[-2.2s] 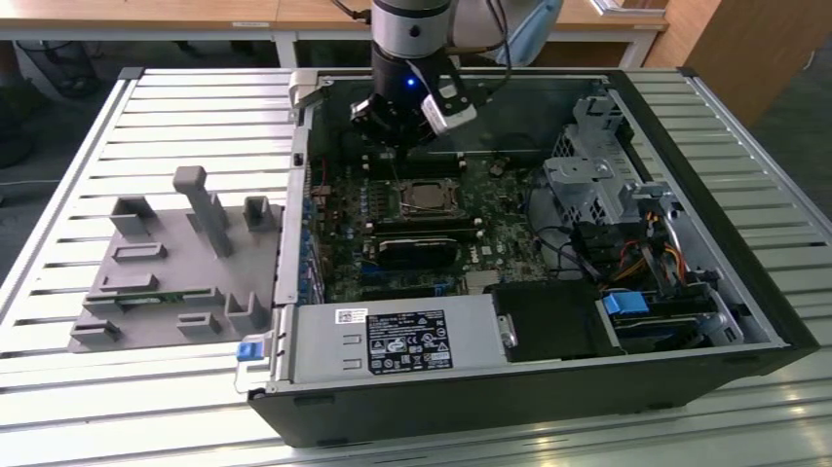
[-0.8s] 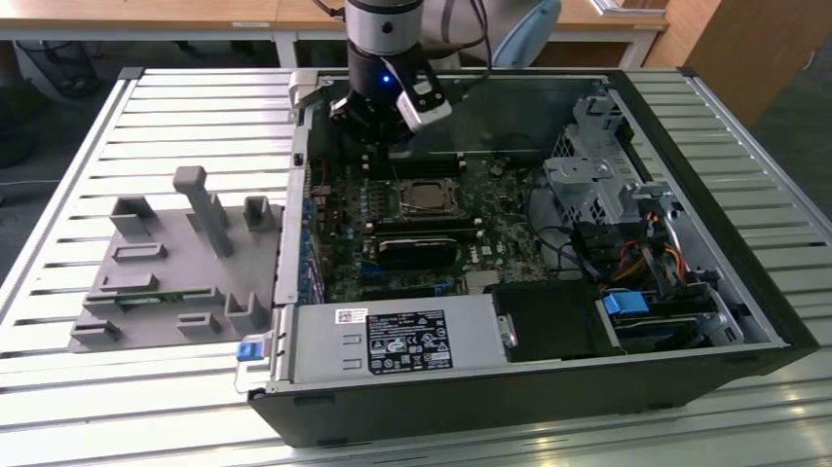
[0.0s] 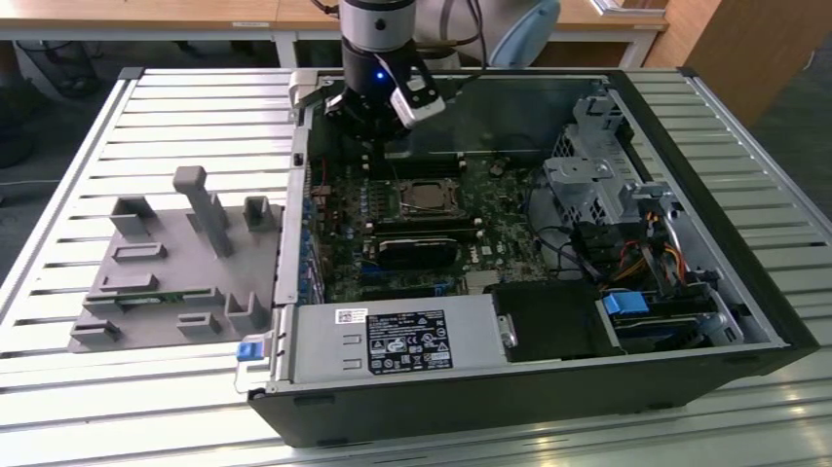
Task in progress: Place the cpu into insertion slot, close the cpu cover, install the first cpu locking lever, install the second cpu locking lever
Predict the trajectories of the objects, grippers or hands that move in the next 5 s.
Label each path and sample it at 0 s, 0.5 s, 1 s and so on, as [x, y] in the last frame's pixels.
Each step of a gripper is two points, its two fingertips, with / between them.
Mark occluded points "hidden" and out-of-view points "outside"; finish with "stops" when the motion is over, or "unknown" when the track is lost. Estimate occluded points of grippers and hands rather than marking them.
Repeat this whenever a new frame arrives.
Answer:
first metal cpu locking lever: [395, 169] [395, 169] [397, 168] [402, 166] [410, 168] [415, 169] stops
gripper: [379, 161]/[378, 161] [379, 157]/[378, 157] [386, 156]/[385, 156] [399, 156]/[399, 156] [415, 156]/[414, 156] [418, 154]/[418, 154] [419, 157]/[418, 157] [419, 160]/[419, 160] [423, 161]/[423, 161] stops

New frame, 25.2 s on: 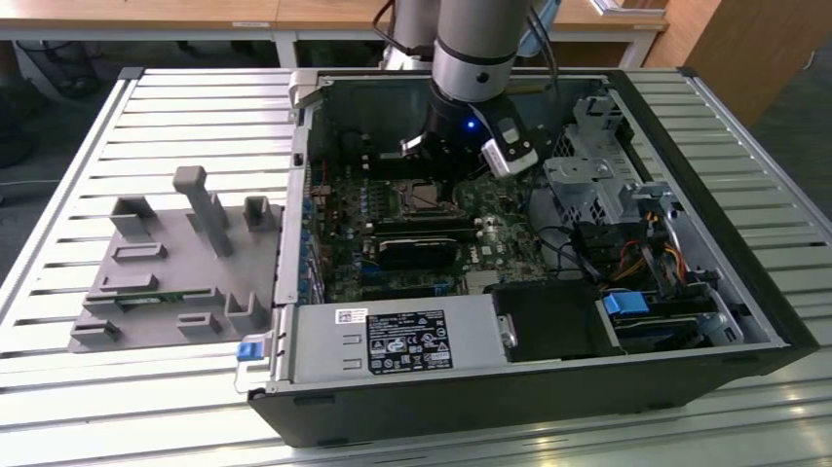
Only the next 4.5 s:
gripper: [445, 199]/[444, 199] [442, 203]/[442, 203] [432, 204]/[431, 204] [428, 205]/[428, 205] [427, 205]/[427, 205] [422, 204]/[421, 204] stops

